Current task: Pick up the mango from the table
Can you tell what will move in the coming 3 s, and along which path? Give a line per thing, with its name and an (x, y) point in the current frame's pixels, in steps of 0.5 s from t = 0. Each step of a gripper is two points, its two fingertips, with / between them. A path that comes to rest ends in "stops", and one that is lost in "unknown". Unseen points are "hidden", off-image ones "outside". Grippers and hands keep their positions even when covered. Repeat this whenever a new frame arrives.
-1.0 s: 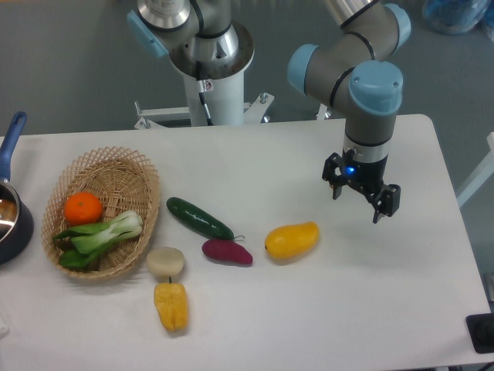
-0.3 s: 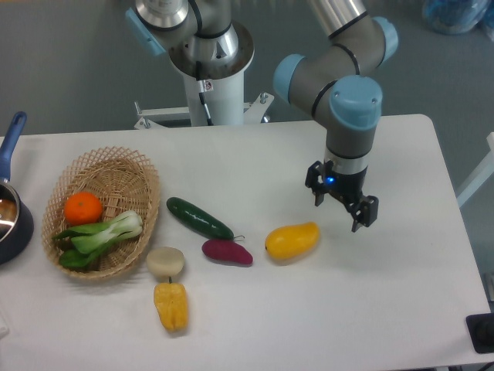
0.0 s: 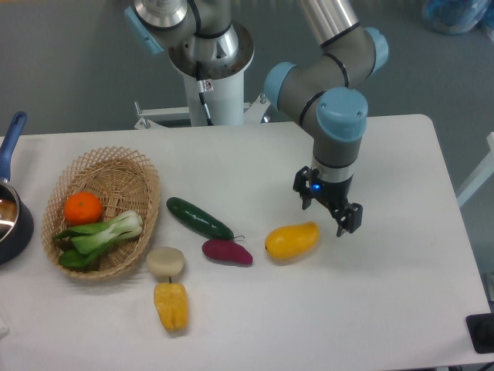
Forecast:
yellow mango: (292, 240) (292, 240) (292, 240) (291, 244) (308, 234) (331, 220) (347, 210)
gripper: (341, 233)/(309, 209) (311, 241)/(283, 214) (305, 250)/(276, 224) (306, 249)/(287, 233) (313, 237)/(313, 237) (342, 217)/(342, 217) (353, 211)/(351, 210)

